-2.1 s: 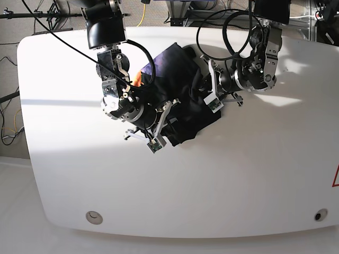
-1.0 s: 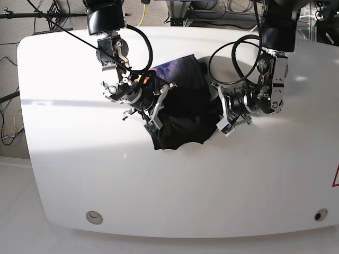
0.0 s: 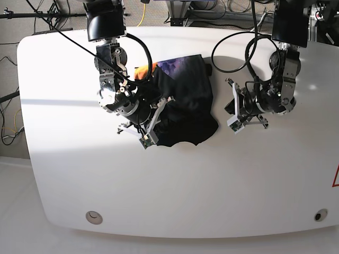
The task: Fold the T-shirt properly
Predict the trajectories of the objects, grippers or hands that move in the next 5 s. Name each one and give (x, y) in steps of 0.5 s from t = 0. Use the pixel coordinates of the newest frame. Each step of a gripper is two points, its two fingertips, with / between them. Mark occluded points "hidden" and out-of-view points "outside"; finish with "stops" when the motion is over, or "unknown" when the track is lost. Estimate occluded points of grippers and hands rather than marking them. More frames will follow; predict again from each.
black T-shirt with colorful print: (176, 101) (176, 101) (173, 107) (171, 111) stops
robot's left gripper: (224, 112)/(223, 112) (220, 86)/(220, 86) (205, 88)/(205, 87) (208, 92)/(208, 91) (213, 95)/(212, 95) (213, 97)/(213, 97) (220, 110)/(220, 110) (201, 97)/(201, 97) (210, 94)/(210, 94) (213, 97)/(213, 97) (233, 105)/(233, 104)
robot's right gripper: (165, 127)/(165, 128) (162, 135)/(162, 135) (155, 139)/(155, 139) (160, 149)/(160, 149) (182, 153)/(182, 154) (165, 142)/(165, 142) (157, 140)/(157, 140) (159, 133)/(159, 133) (163, 128)/(163, 128) (165, 130)/(165, 130) (164, 152)/(164, 152)

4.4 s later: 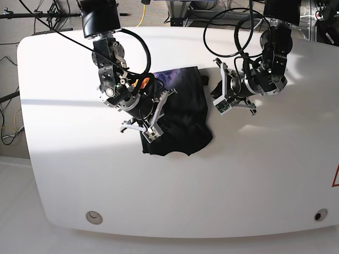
black T-shirt with colorful print: (171, 111) (171, 111) (171, 111) (171, 111) (171, 111) (171, 111) (166, 116) (163, 119) stops
robot's left gripper: (212, 96)/(212, 96) (231, 105)/(231, 105) (225, 99)/(225, 99) (230, 104)/(230, 104) (256, 112)/(256, 112) (238, 105)/(237, 105) (223, 101)/(222, 100) (223, 99)/(222, 99) (258, 115)/(258, 115) (252, 95)/(251, 95) (249, 86)/(249, 86)
robot's right gripper: (166, 129)/(166, 129) (162, 146)/(162, 146) (170, 152)/(169, 152) (170, 149)/(170, 149) (177, 148)/(177, 149) (176, 126)/(176, 126) (170, 122)/(170, 122) (161, 127)/(160, 127) (173, 144)/(172, 144) (175, 128)/(174, 129) (183, 140)/(183, 140)

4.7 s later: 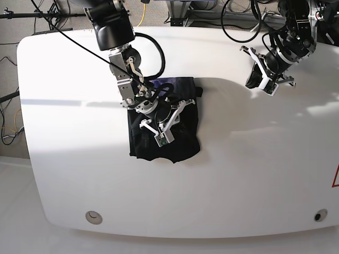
robot's left gripper: (249, 88)/(248, 88) (250, 88)/(250, 87) (262, 85)/(261, 85) (291, 69)/(291, 69) (284, 75)/(284, 75) (300, 45)/(300, 45) (291, 23)/(291, 23) (282, 3)/(281, 3) outside outside outside
robot's right gripper: (184, 132)/(184, 132) (168, 148)/(168, 148) (125, 127)/(124, 127) (106, 95)/(106, 95) (102, 92)/(102, 92) (80, 41)/(80, 41) (64, 20)/(64, 20) outside outside outside outside

